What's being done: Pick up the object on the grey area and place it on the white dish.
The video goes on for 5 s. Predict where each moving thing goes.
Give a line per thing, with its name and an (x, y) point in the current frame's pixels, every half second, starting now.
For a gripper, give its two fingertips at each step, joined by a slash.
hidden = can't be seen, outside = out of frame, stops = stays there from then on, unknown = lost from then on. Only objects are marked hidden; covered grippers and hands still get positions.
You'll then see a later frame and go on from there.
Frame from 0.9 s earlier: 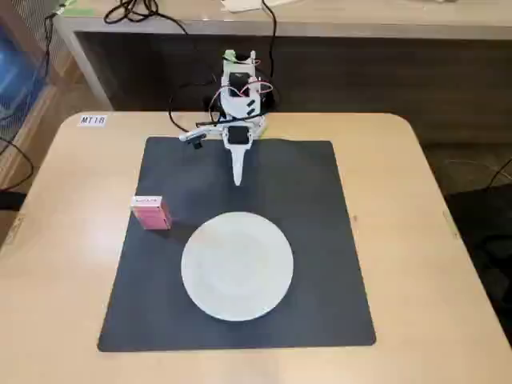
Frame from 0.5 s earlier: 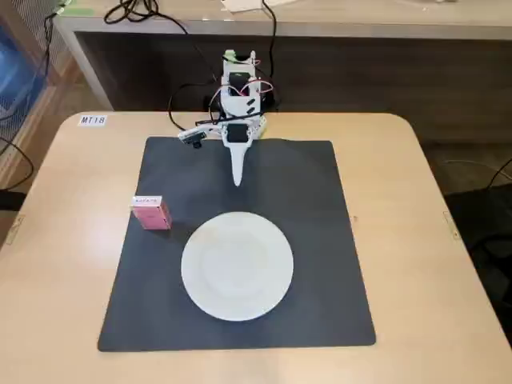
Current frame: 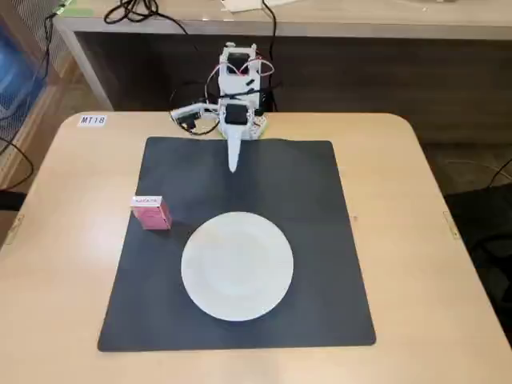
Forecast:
small pink box: (151, 213) (151, 213) (151, 213) (151, 213) (151, 213) (151, 213) (154, 210) (217, 235) (247, 249) stops
white robot gripper: (233, 171)/(233, 169) (182, 152)/(184, 150) (164, 176)/(167, 169) (145, 200)/(154, 181) (135, 222)/(151, 186) (151, 229)/(158, 198) (156, 224)/(161, 207) (223, 245)/(222, 230) (256, 258)/(252, 244) stops

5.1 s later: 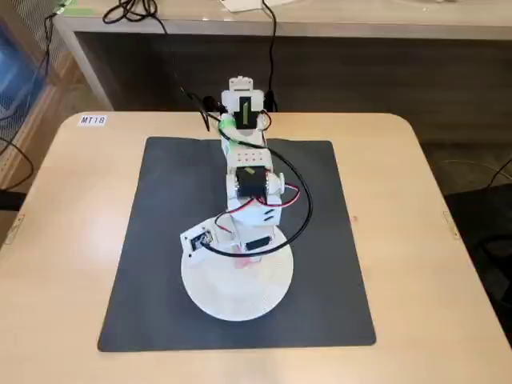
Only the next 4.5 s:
white robot gripper: (256, 262)/(251, 246) (258, 269)/(251, 246) (263, 281)/(251, 245) (266, 281)/(250, 240) (260, 249)/(248, 217) (238, 153)/(238, 148) (229, 174)/(229, 170) (234, 185)/(234, 182) stops

